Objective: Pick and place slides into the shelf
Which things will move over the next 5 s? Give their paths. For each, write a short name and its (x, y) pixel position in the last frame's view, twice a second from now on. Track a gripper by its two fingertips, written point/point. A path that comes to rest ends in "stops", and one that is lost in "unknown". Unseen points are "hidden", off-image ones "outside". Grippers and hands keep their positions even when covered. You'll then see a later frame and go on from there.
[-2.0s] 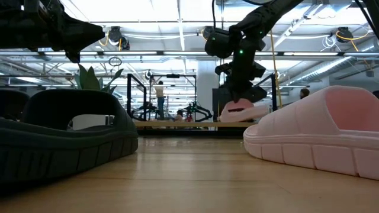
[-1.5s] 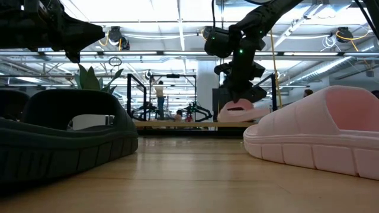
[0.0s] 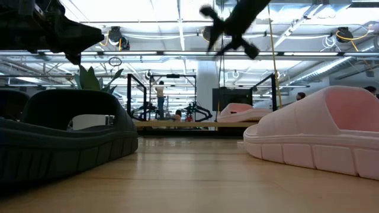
pink slide sandal: (323, 134) (323, 134) (323, 134) (323, 134) (323, 134) (323, 134) (317, 134) (310, 134) (297, 132) (246, 94) (223, 89)
robot's right gripper: (206, 50)/(211, 55) outside outside (358, 8)/outside (347, 53)/(366, 65) (355, 72)/(375, 84) (334, 89)/(351, 101) (311, 95)/(326, 106) (290, 102)/(292, 104) (222, 67)/(222, 67) (209, 51)/(209, 51)

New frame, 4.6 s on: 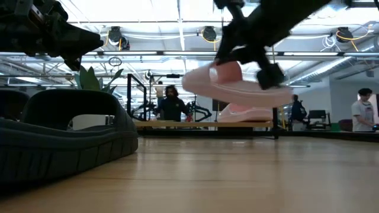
pink slide sandal: (236, 86) (220, 89) (204, 92) (199, 97) (202, 104) (205, 110) (206, 110) (206, 108) (207, 106) (210, 109) (213, 111)
robot's left gripper: (103, 43)/(100, 37) (103, 41)/(100, 36) (103, 42)/(100, 37) (103, 41)/(100, 35) (103, 33)/(100, 27) stops
robot's right gripper: (218, 60)/(218, 60) (210, 51)/(210, 51) (194, 69)/(194, 69) (196, 90)/(196, 90) (200, 98)/(200, 98) (202, 99)/(202, 99) (215, 89)/(215, 89) (211, 90)/(211, 90) (204, 95)/(204, 95) (209, 102)/(209, 102) (210, 103)/(210, 103)

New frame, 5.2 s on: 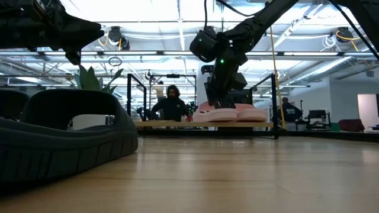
robot's left gripper: (104, 32)/(101, 27) (104, 32)/(101, 27) (104, 32)/(101, 27) (104, 32)/(101, 27) (103, 32)/(101, 26) (103, 31)/(100, 25) (102, 28)/(99, 22) outside outside outside outside
robot's right gripper: (210, 102)/(210, 102) (212, 103)/(212, 103) (211, 102)/(212, 104) (210, 102)/(211, 105) (208, 100)/(210, 106) (207, 95)/(209, 100) (200, 60)/(203, 66) outside outside outside outside

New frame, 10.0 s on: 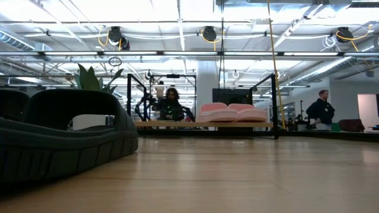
robot's left gripper: outside outside outside outside outside outside outside outside (2, 33)/outside (8, 66)/outside outside

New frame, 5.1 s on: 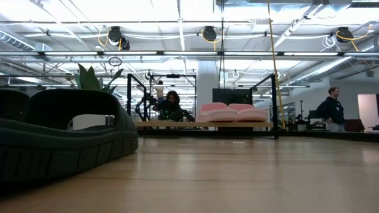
black slide sandal: (17, 120) (17, 120) (17, 120) (17, 120) (17, 120) (17, 120) (17, 120) (18, 120) (17, 119) (17, 117) (20, 105)
robot's left gripper: outside outside (4, 80)/outside (1, 90)/outside (8, 90)/outside (2, 101)/outside (25, 95)/(13, 117) (25, 102)/(15, 122) (17, 106)/(8, 123) (13, 116)/(12, 117) (23, 69)/(23, 70)

